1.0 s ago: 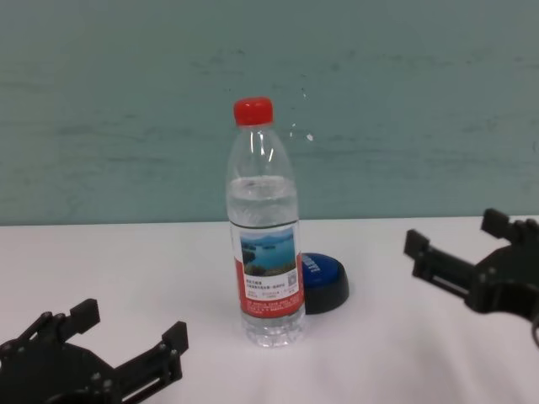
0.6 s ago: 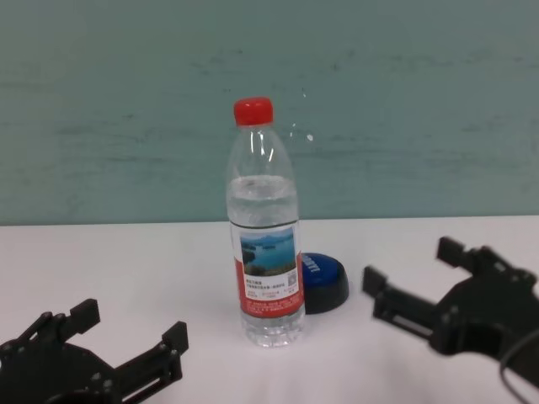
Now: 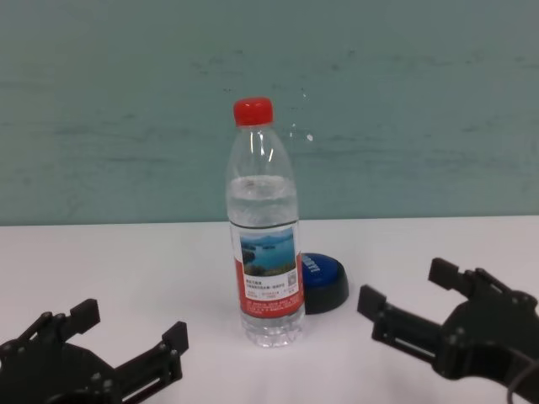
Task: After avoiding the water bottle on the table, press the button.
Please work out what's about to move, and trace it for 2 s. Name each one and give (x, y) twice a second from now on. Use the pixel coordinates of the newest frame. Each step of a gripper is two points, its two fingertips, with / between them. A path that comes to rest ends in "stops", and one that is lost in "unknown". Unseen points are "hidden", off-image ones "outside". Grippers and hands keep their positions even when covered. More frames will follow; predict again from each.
robot's right gripper: (362, 269)/(430, 248) (376, 255)/(442, 242) stops

